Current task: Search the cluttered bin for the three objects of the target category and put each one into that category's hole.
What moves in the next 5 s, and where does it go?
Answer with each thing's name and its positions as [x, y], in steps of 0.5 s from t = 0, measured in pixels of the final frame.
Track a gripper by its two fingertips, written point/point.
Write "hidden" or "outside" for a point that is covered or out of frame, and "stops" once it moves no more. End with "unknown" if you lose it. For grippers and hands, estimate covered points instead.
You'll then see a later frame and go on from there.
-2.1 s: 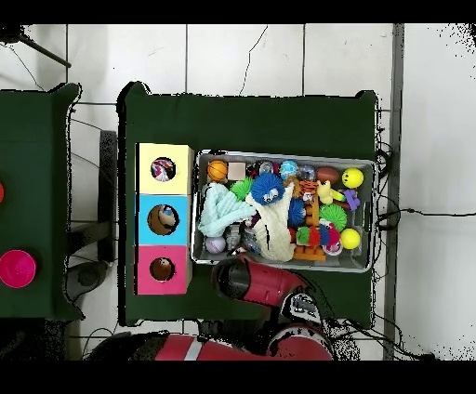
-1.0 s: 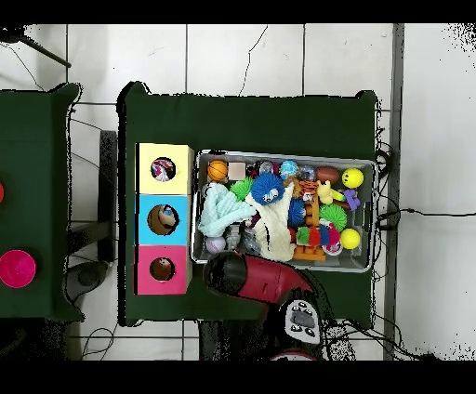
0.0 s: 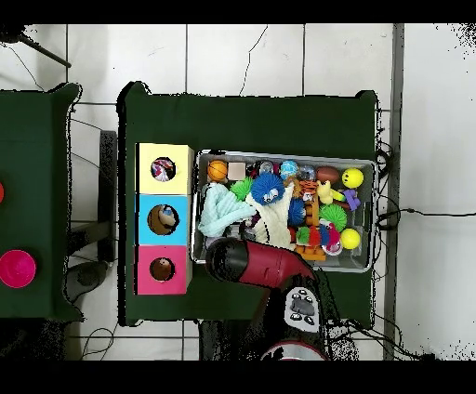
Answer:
gripper: [241, 252]/[249, 264] [241, 252]/[248, 264] [241, 252]/[249, 264] [241, 252]/[249, 264] [242, 251]/[250, 263] [243, 251]/[250, 263] [243, 251]/[250, 263] [243, 251]/[251, 263] [244, 249]/[251, 261] [243, 239]/[252, 251] [239, 232]/[248, 245]

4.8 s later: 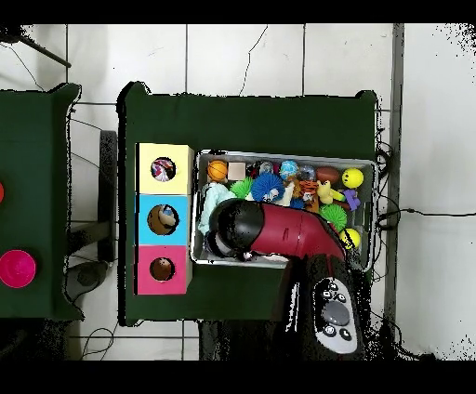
gripper: [239, 234]/[248, 247] [241, 230]/[250, 242] [251, 231]/[259, 243] [248, 238]/[259, 247] [235, 244]/[246, 253] [231, 241]/[242, 249] [226, 243]/[237, 251] [238, 247]/[249, 256] [254, 247]/[264, 256] [249, 252]/[261, 259] [237, 251]/[249, 257]

